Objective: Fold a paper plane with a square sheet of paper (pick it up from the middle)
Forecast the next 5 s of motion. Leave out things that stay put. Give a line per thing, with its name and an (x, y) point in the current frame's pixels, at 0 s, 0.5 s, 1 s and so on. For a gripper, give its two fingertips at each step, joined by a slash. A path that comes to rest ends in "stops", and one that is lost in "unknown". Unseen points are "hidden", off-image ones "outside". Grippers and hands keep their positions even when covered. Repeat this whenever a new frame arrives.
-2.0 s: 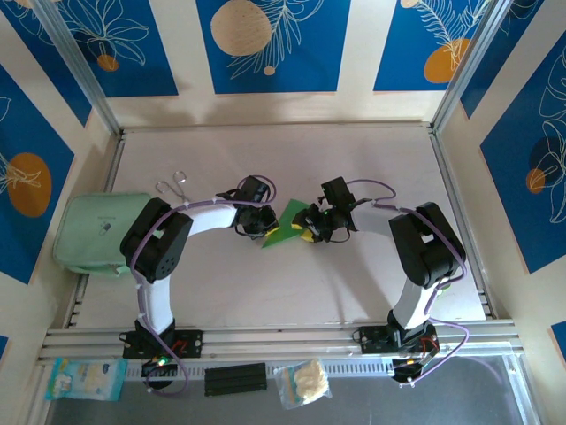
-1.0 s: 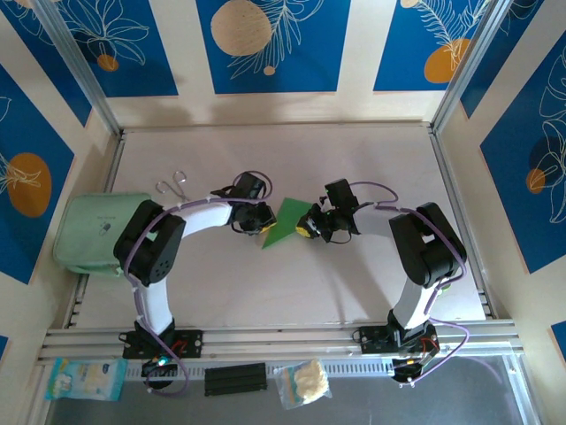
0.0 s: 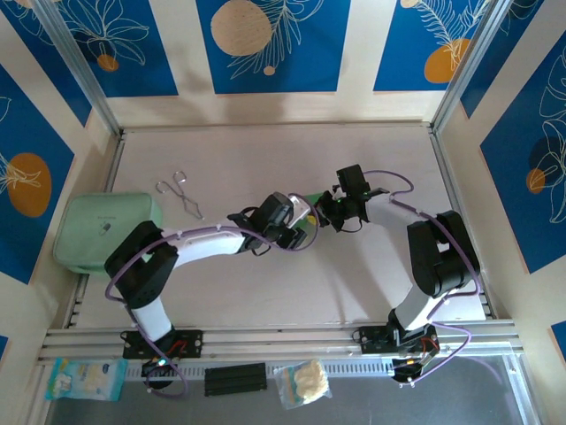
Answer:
green folded paper: (300, 215) (302, 215) (304, 218) (306, 222) (307, 225) (307, 227) (306, 224) (308, 226) stops
robot's left gripper: (287, 221)/(300, 233) (290, 224)/(299, 235) (293, 225)/(297, 231) (294, 233)/(294, 234) (298, 237)/(298, 237) (299, 238)/(299, 239) (297, 236)/(300, 239) (296, 238)/(298, 241) (297, 241)/(297, 241) (304, 237)/(304, 237) (305, 237)/(306, 237)
robot's right gripper: (310, 217)/(310, 218) (311, 218)/(311, 218) (310, 219)/(310, 219) (306, 219)/(312, 226) (308, 219)/(319, 232) (308, 225)/(318, 236) (312, 229)/(313, 231) (311, 229)/(312, 231) (310, 218)/(322, 233) (323, 211)/(336, 225) (323, 214)/(336, 225)

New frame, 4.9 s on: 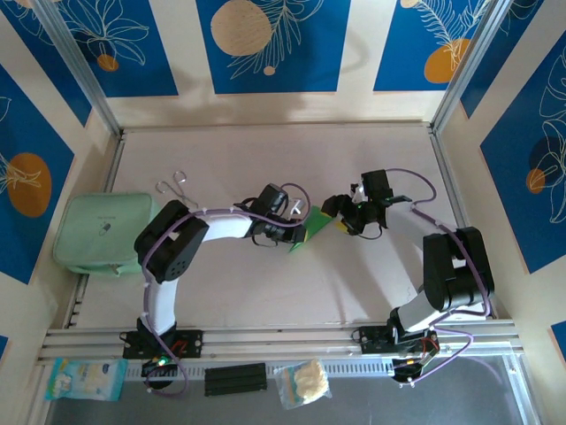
robot's left gripper: (305, 238)/(305, 238) (308, 232)/(308, 232) (307, 233)/(308, 233) (306, 235)/(306, 234) (304, 235)/(306, 234) (301, 237)/(305, 235) (297, 235)/(302, 233) (294, 241)/(303, 241) stops
robot's right gripper: (324, 212)/(337, 224) (319, 221)/(330, 230) (316, 222)/(325, 229) (314, 223)/(324, 230) stops

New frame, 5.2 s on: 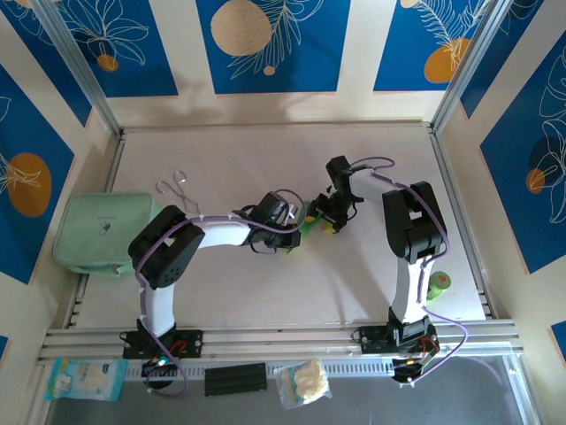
robot's right gripper: (310, 223)/(325, 231) (309, 221)/(323, 227) (306, 211)/(318, 216) (305, 214)/(316, 218) (311, 215)/(321, 219) (305, 220)/(314, 223) (303, 221)/(314, 224) stops

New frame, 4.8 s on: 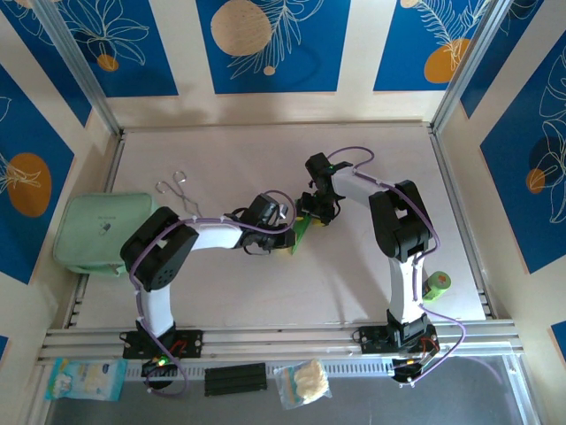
robot's right gripper: (300, 221)/(315, 224) (300, 221)/(315, 225) (300, 222)/(315, 225) (300, 222)/(315, 226) (300, 222)/(315, 226) (300, 222)/(315, 226) (300, 222)/(315, 226) (299, 217)/(314, 222) (305, 204)/(317, 208) (294, 217)/(299, 218) (295, 220)/(298, 222)

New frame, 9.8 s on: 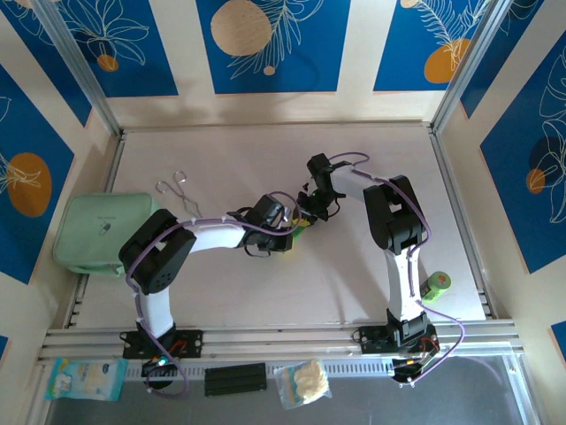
robot's left gripper: (290, 246)/(290, 246) (289, 247)/(290, 247) (290, 246)/(290, 246) (290, 246)/(290, 246) (290, 246)/(291, 246) (289, 248)/(289, 248) (281, 256)/(282, 256) (292, 238)/(292, 238) (290, 241)/(290, 241) (289, 241)/(290, 241) (293, 230)/(294, 230)

